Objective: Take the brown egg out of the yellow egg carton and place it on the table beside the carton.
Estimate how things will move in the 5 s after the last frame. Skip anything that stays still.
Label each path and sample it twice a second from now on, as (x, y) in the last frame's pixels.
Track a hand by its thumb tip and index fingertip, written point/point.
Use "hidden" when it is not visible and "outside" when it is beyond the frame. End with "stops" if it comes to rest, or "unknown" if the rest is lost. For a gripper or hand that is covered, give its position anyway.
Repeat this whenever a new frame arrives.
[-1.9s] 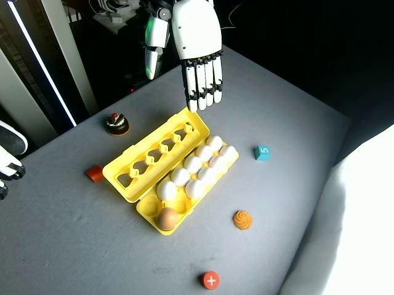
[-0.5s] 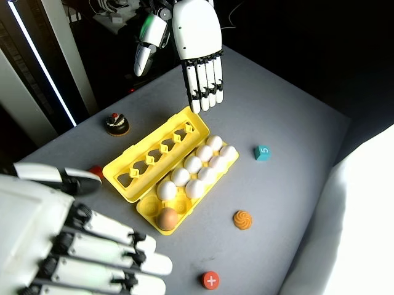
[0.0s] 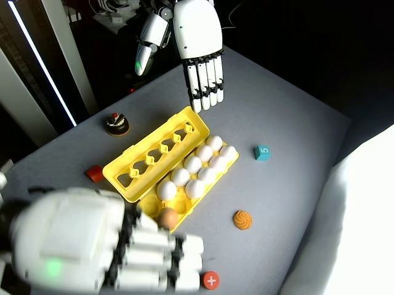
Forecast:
left robot hand: (135, 213)/(155, 227) (162, 218)/(182, 227) (174, 213)/(195, 221) (174, 213)/(195, 221) (173, 197)/(215, 226) (170, 189)/(223, 231) (164, 218)/(185, 227) (164, 214)/(185, 223) (167, 208)/(187, 214) (164, 210)/(184, 217) (161, 213)/(182, 221)

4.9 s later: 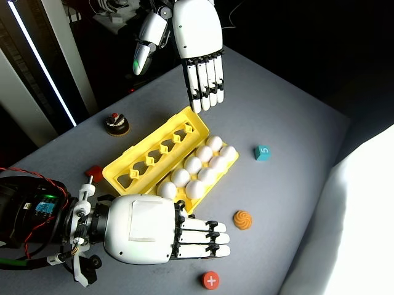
left robot hand: (161, 212)/(182, 219) (158, 219)/(179, 227) (155, 225)/(176, 234) (151, 228)/(172, 236) (148, 227)/(169, 235) (148, 230)/(169, 238) (147, 230)/(169, 238) (147, 229)/(169, 237) (141, 238)/(163, 247) (135, 246)/(158, 255) (133, 247)/(158, 257)

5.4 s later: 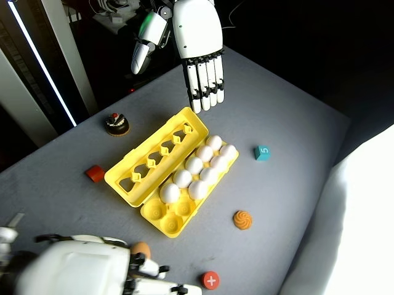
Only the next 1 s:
brown egg: (139, 258) (142, 260) (149, 261)
left robot hand: (126, 252)/(159, 270) (50, 206)/(90, 240) (12, 172)/(42, 173)

